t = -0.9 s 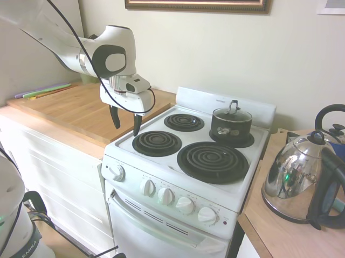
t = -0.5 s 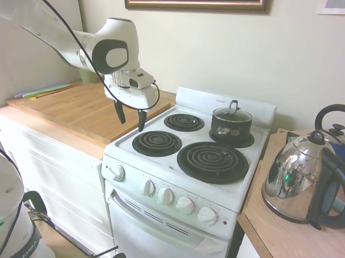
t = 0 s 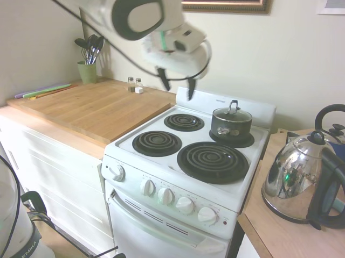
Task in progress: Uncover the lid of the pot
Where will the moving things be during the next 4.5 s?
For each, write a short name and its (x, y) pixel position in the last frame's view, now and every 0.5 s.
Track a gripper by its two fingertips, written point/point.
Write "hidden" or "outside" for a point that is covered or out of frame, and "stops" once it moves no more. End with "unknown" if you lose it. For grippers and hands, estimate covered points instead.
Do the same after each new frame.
glass pot lid: (232, 113) (232, 113) (232, 113) (232, 113) (232, 113) (232, 113) (221, 103) (169, 98) (150, 104) (146, 104)
robot gripper: (168, 91)/(189, 100) (206, 97)/(227, 104) (223, 100)/(243, 106) (225, 102)/(240, 106) (228, 105)/(235, 107) (231, 106)/(234, 107) (219, 94)/(223, 96) (169, 90)/(172, 90) (149, 97)/(152, 97) (145, 99)/(148, 99)

